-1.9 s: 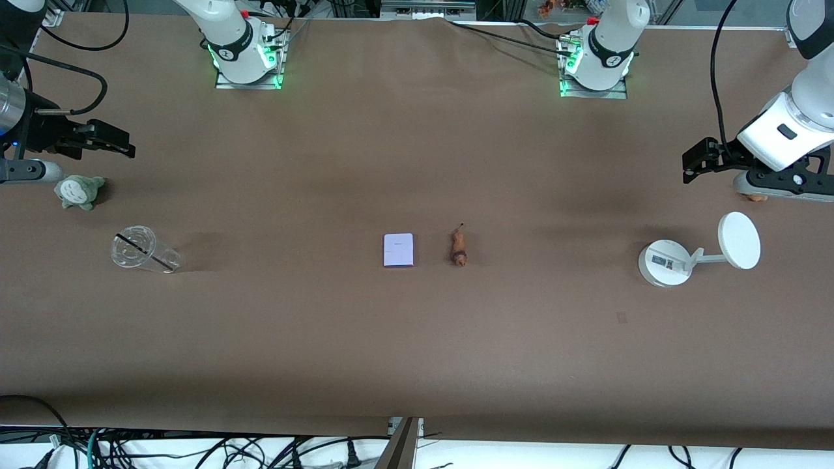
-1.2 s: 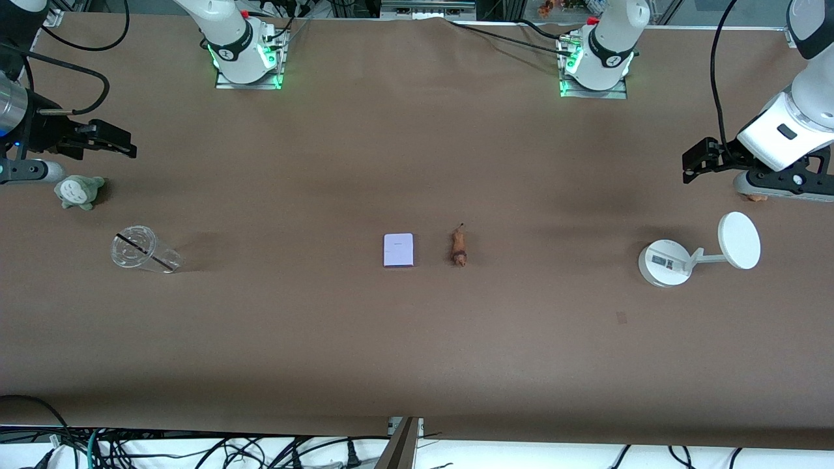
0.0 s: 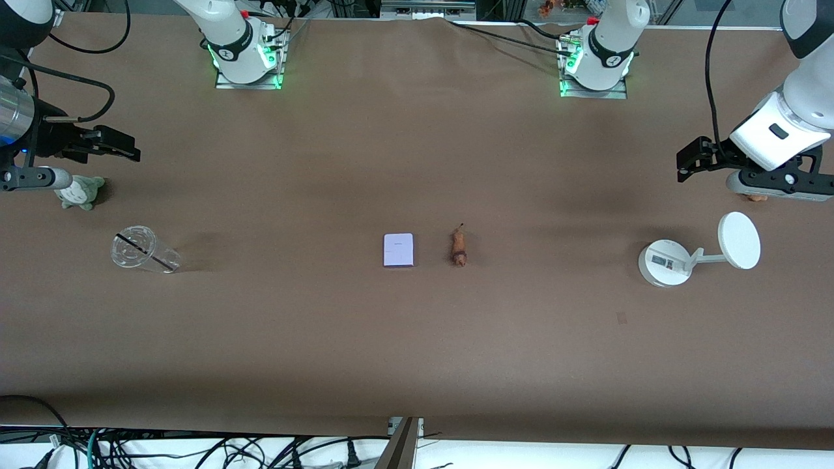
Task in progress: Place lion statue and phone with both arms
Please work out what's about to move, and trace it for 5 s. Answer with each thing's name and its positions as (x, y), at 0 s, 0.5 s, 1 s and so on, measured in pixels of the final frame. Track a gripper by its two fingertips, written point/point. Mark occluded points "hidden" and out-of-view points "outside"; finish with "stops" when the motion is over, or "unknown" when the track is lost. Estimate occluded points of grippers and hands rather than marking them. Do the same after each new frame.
robot's left gripper: (680, 177)/(733, 183) (624, 186)/(673, 189) (527, 231)/(568, 233) (471, 248)/(507, 253) (444, 246)/(478, 251) (444, 247)/(471, 251) (461, 257)/(475, 258) (519, 248)/(535, 248) (604, 262)/(620, 265) (607, 263)/(621, 268) (594, 264)/(607, 268)
robot's right gripper: (89, 158)/(137, 157) (89, 158)/(137, 157) (89, 158)/(137, 157) (89, 159)/(137, 157) (89, 159)/(137, 158) (89, 159)/(137, 158) (89, 160)/(137, 158) (129, 163)/(177, 160) (221, 180)/(267, 181) (302, 213)/(343, 218) (348, 236)/(385, 242)

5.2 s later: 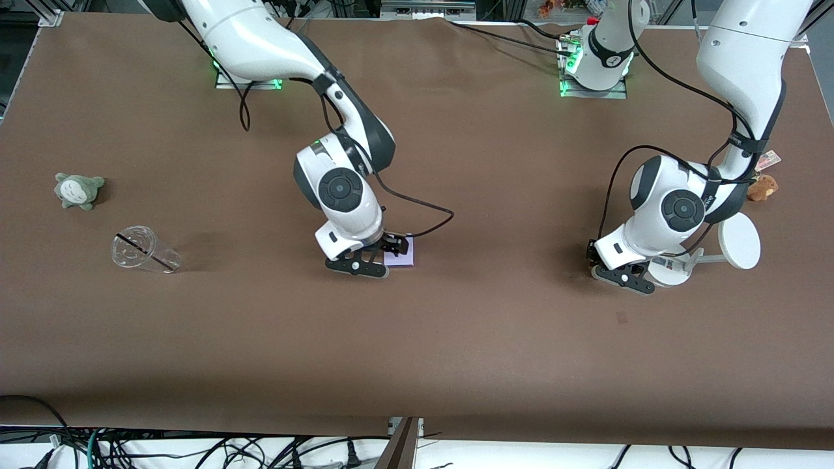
lavender folded phone: (399, 250) (399, 250) (399, 250) (398, 250) (388, 255) (323, 245) (240, 244) (222, 256) (220, 261) stops
robot's left gripper: (593, 263)/(611, 269) (606, 252)/(643, 264) (647, 212)/(696, 224) (693, 183)/(749, 190) (686, 178)/(738, 186) (685, 178)/(737, 185) (685, 177)/(737, 185) (683, 177)/(735, 185) (681, 176)/(732, 183) (679, 174)/(731, 182) (673, 173)/(725, 182)
robot's right gripper: (359, 246)/(395, 252) (377, 253)/(410, 258) (380, 257)/(413, 257) (382, 259)/(414, 258) (372, 263)/(402, 263) (301, 254)/(335, 253) (215, 253)/(250, 251) (206, 265)/(238, 264) (205, 271)/(235, 269) (207, 272)/(237, 271) (198, 273)/(228, 271)

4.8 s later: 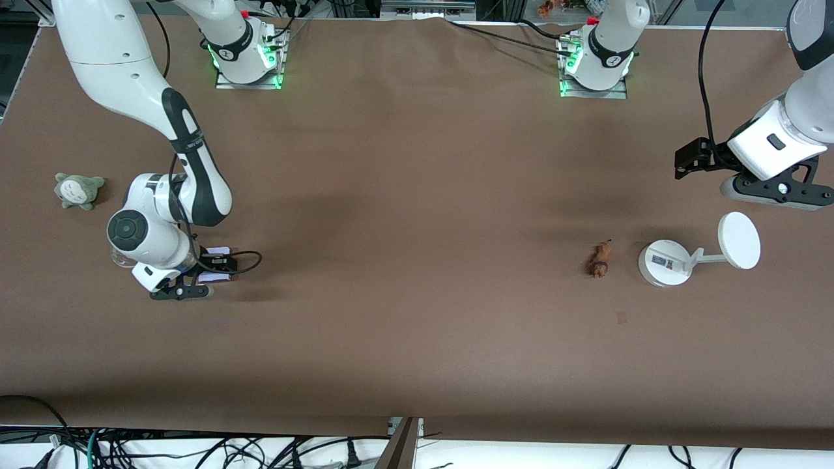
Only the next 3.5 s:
robot's right gripper: (200, 273)/(230, 271) (197, 273)/(231, 271) (181, 257)/(218, 255) (148, 206)/(191, 205) (108, 144)/(157, 142) (110, 147)/(159, 147) (107, 148)/(156, 148) (84, 141)/(130, 144)

